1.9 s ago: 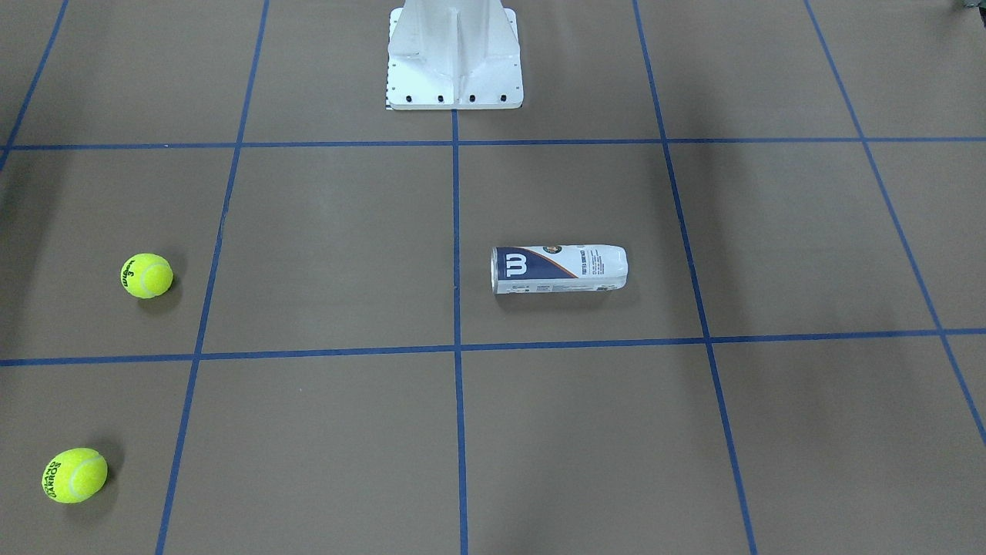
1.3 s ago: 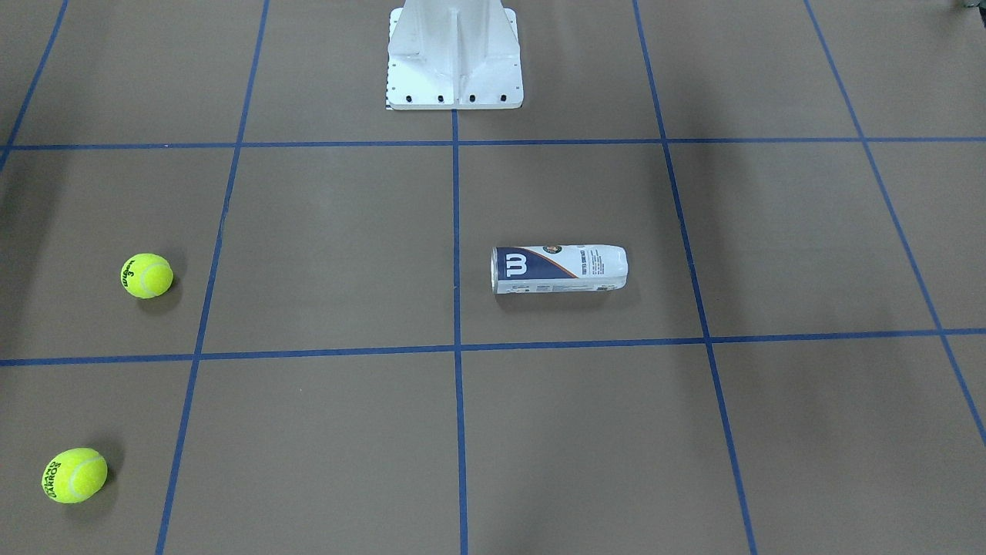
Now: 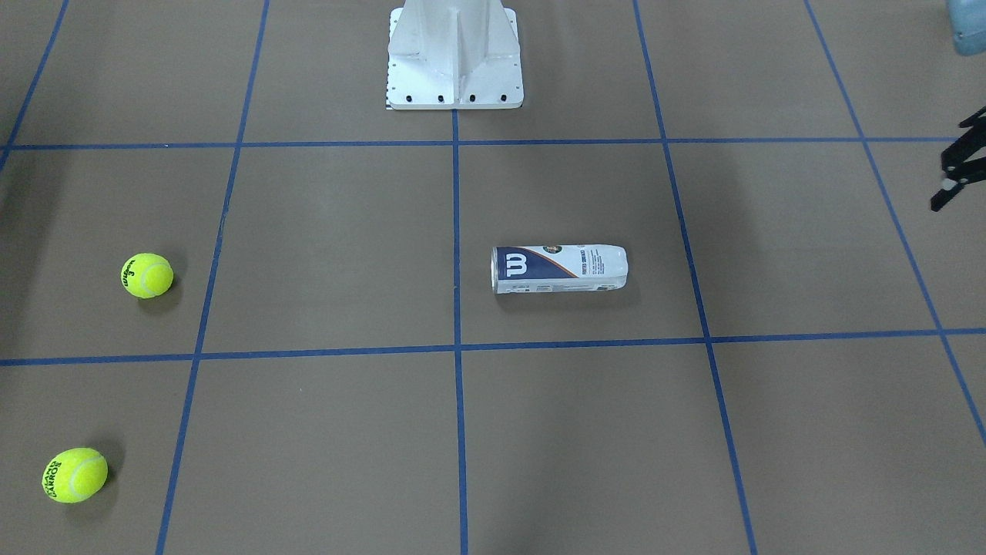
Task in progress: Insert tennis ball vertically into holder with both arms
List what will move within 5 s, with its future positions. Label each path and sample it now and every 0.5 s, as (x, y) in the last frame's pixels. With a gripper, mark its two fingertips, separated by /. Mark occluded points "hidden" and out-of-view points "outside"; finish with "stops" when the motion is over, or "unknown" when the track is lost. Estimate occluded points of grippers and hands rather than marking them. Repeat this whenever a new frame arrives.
robot's left gripper: (873, 257)/(807, 212) (618, 241)/(584, 189) (542, 252)/(526, 204) (509, 261)/(498, 214) (502, 270)/(494, 225) (499, 277)/(491, 232) (498, 281)/(490, 236) (495, 284)/(488, 240) (486, 290)/(480, 247) stops

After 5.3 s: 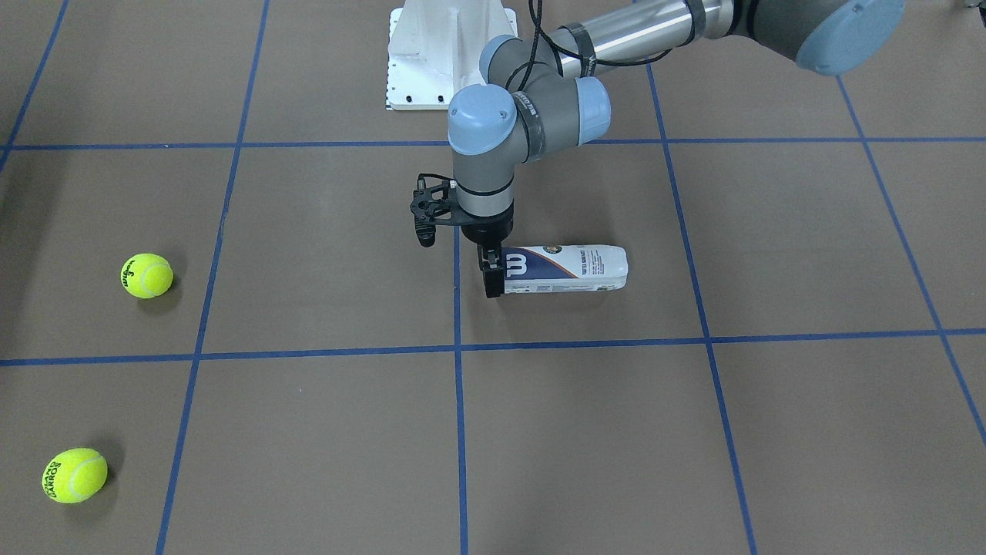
white and blue tennis ball can: (559, 268) (561, 270) (562, 272) (553, 264) (540, 253) (485, 228) (440, 217) (437, 240) (480, 288) (508, 287) (518, 278)
robot's left gripper: (492, 294)/(486, 251) (493, 294)/(487, 253) (498, 296)/(492, 258) (492, 291)/(487, 256) (465, 261)/(454, 225) (410, 227)/(379, 190) (413, 206)/(361, 164) (473, 253)/(417, 211) (503, 290)/(451, 253) (529, 289)/(480, 254) (543, 273)/(498, 237)

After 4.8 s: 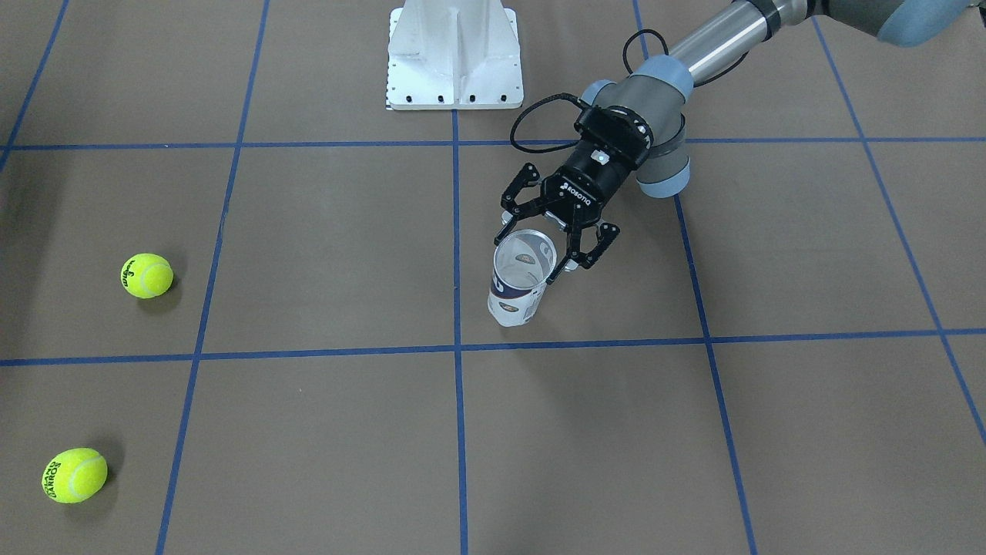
white and blue tennis ball can: (519, 279) (515, 274) (511, 269) stops
robot's left gripper: (544, 279)/(497, 243) (536, 266)/(492, 231) (531, 263)/(488, 228) (526, 262)/(484, 227) (527, 262)/(483, 227) (532, 259)/(480, 217) (528, 237)/(474, 190) (554, 228)/(493, 181) (603, 258)/(532, 215) (686, 278)/(619, 242) (706, 266)/(646, 233)
robot's right gripper: outside outside outside outside outside outside outside outside outside outside (29, 281)/outside

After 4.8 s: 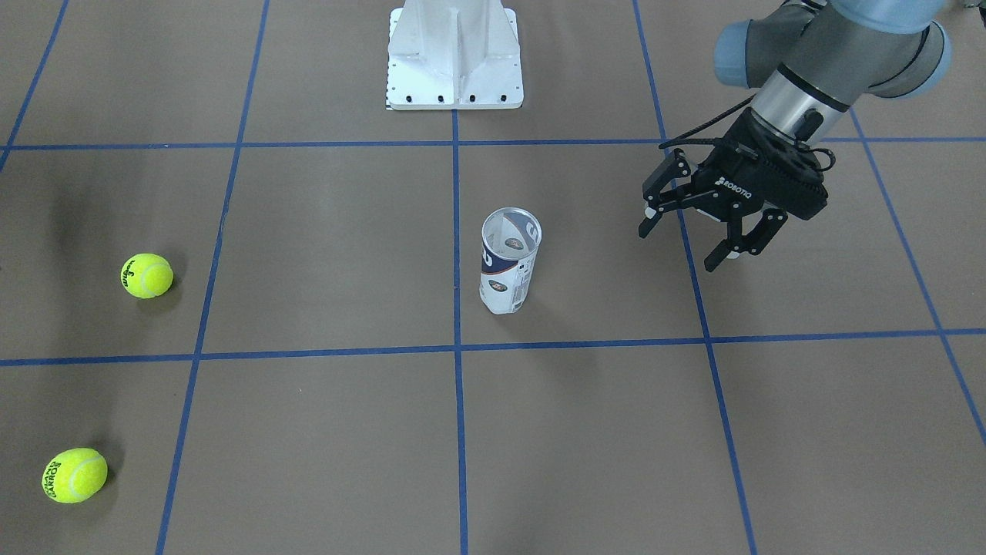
yellow tennis ball: (146, 276) (146, 276) (146, 276) (146, 276) (145, 276) (144, 276) (136, 275) (123, 275) (134, 270) (148, 265) (162, 261)
robot's left gripper: (705, 266)/(644, 234) (702, 271)/(645, 231) (688, 297)/(636, 257) (686, 304)/(632, 263) (687, 306)/(633, 265) (687, 306)/(633, 266) (682, 308)/(628, 267) (622, 293)/(574, 254) (588, 272)/(546, 233) (559, 256)/(520, 218) (534, 257)/(494, 220)
robot's right gripper: outside (76, 281)/(15, 283) (120, 275)/(63, 276) (171, 273)/(114, 275) (177, 276)/(120, 278) (176, 279)/(121, 281) (174, 277)/(133, 280) (153, 278)/(112, 281) (149, 276)/(109, 281) (179, 271)/(136, 275) (191, 265)/(147, 270)

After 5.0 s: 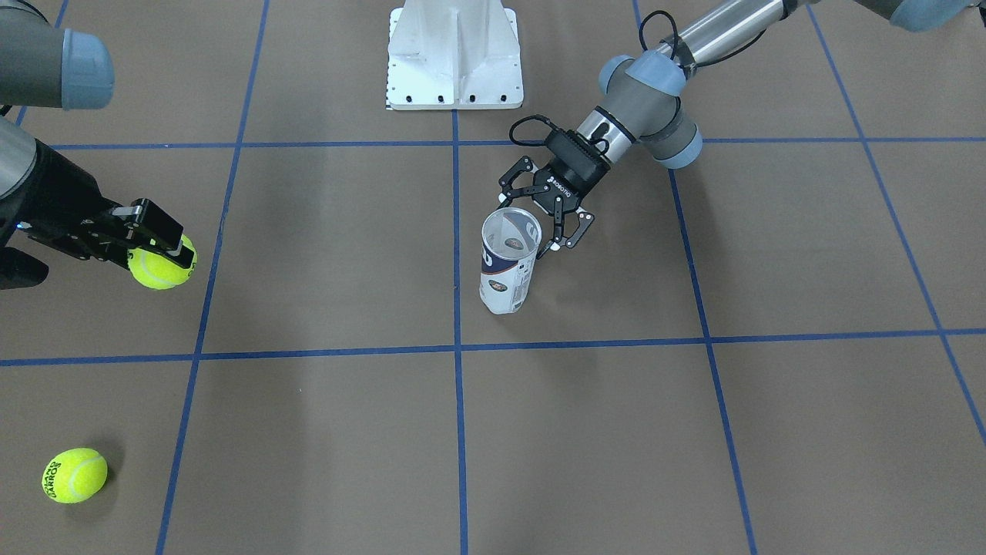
yellow tennis ball: (162, 261) (164, 261) (166, 261) (165, 261) (167, 261) (178, 258) (231, 242) (285, 225) (349, 212) (421, 202) (490, 192)
robot's left gripper: (535, 257)/(495, 219) (533, 270)/(491, 235) (540, 278)/(497, 243) (524, 285)/(481, 251) (525, 293)/(481, 258) (526, 295)/(482, 260) (521, 295)/(477, 260) (519, 296)/(477, 262) (511, 295)/(478, 268) stops
robot's right gripper: (191, 265)/(147, 270) (195, 265)/(150, 270) (196, 267)/(152, 271) (196, 266)/(151, 271) (195, 267)/(151, 271) (202, 265)/(157, 270) (229, 258)/(185, 264) (296, 238)/(250, 246) (390, 194)/(343, 204) (486, 168)/(437, 179) (523, 196)/(473, 205)

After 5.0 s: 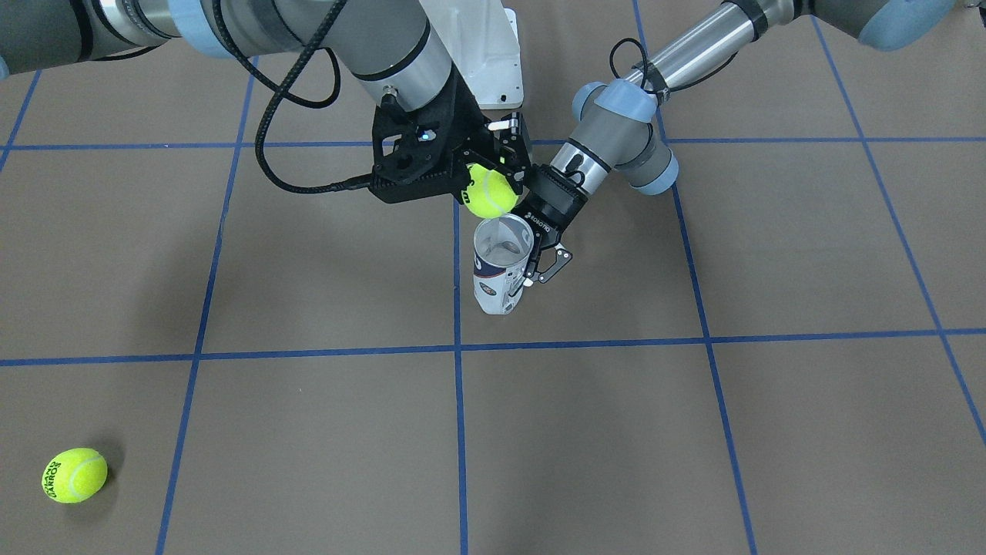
yellow tennis ball: (490, 191) (497, 207) (504, 224) (507, 234) (504, 236) (502, 248) (501, 261) (503, 263) (505, 265) stops
robot's right gripper: (523, 195)/(472, 204) (541, 235)/(490, 241) (544, 236)/(494, 243) (538, 240)/(489, 245) (536, 239)/(483, 245) (543, 234)/(474, 241) (516, 249)/(448, 256) (374, 325)/(303, 336) (206, 396)/(127, 415) (95, 455)/(12, 481) (83, 469)/(2, 495)

